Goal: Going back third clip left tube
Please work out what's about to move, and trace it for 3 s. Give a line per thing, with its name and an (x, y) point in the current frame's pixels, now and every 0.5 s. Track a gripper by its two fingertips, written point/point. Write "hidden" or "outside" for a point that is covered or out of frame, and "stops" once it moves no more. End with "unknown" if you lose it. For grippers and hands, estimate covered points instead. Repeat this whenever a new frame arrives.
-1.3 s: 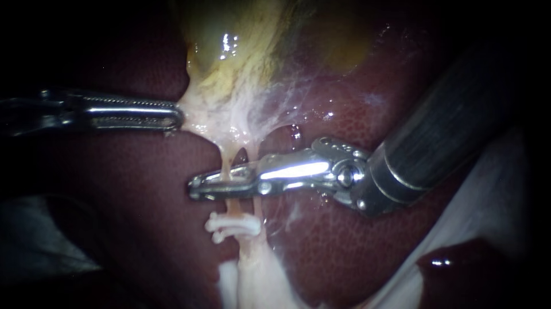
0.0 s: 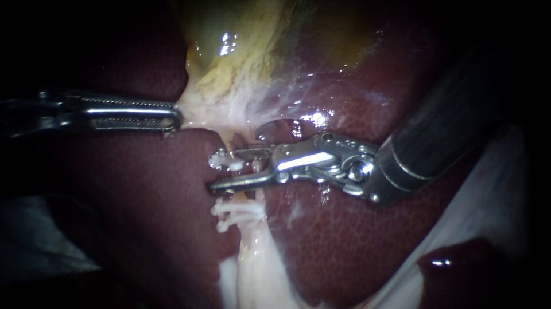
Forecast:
white surgical clip: (230, 160) (230, 160) (231, 160) (234, 160) (239, 162) (247, 164) (252, 166)
left gripper: (182, 113)/(179, 124) (181, 113)/(179, 124) (181, 113)/(178, 124) (179, 113)/(177, 124) (184, 112)/(181, 123) (199, 111)/(196, 122) (208, 111)/(205, 121)
right gripper: (215, 156)/(209, 188) (217, 157)/(207, 191) (218, 158)/(205, 195) (271, 154)/(267, 201) (307, 152)/(309, 205) (318, 151)/(320, 203) (325, 150)/(327, 203)

